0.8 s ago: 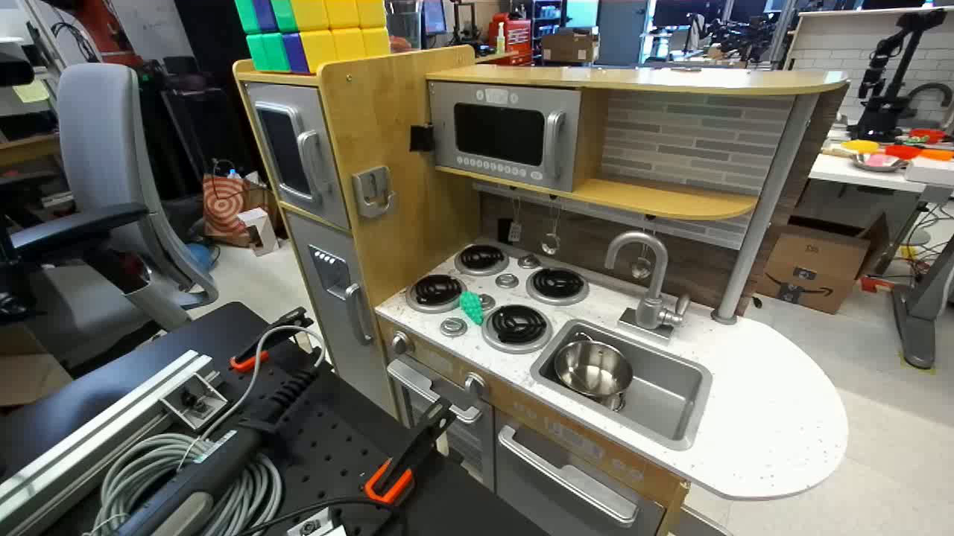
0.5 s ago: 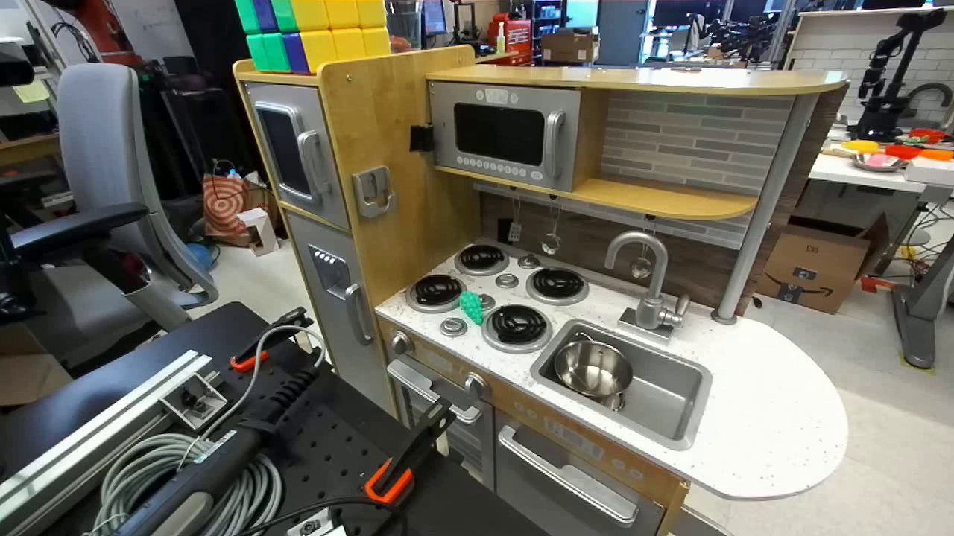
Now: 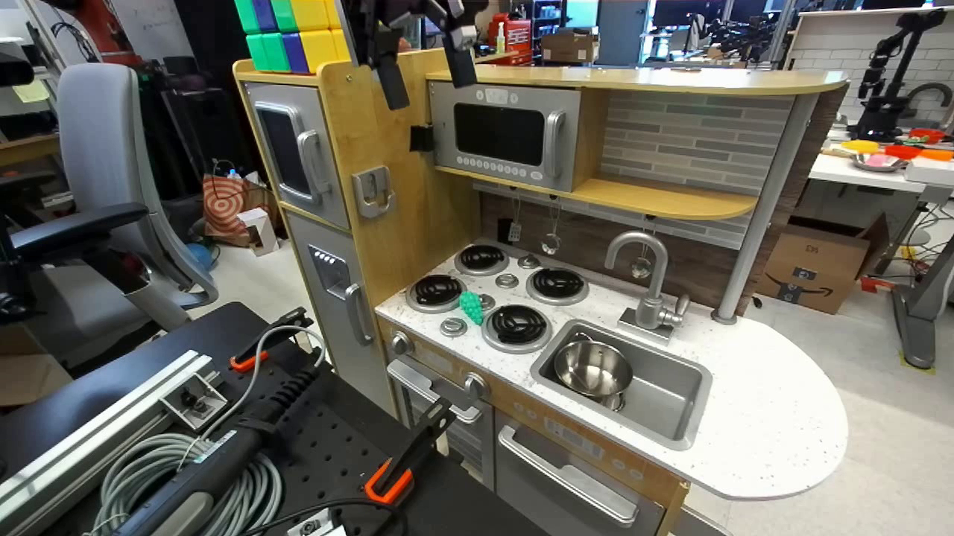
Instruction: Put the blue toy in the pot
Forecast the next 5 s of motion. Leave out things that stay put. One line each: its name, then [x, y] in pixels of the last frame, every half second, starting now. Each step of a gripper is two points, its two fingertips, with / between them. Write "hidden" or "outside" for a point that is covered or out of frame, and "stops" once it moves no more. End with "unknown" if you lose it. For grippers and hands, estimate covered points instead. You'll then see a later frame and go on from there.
gripper: [468, 84]/[405, 106] [469, 78]/[409, 98] [469, 75]/[404, 98] [497, 106]/[419, 128] [476, 131]/[404, 145] [466, 144]/[395, 152] [464, 207]/[404, 214] [473, 242]/[423, 249] [482, 236]/[434, 245] [481, 232]/[434, 238] [501, 272]/[457, 280]

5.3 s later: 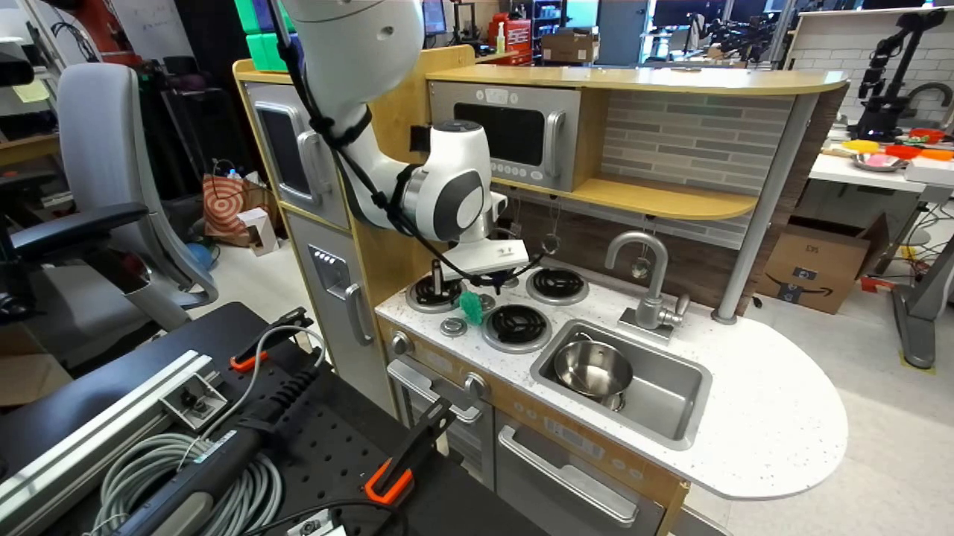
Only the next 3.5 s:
blue-green toy grapes: [471, 307] [471, 307] [471, 307] [470, 305] [514, 293] [561, 332] [590, 351] [589, 368]
gripper: [497, 290]/[455, 300] [487, 298]/[447, 310] [484, 303]/[450, 313] [480, 306]/[462, 311] [523, 294]/[503, 295] [575, 344]/[553, 337] [601, 361]/[581, 346] [605, 361]/[588, 339]

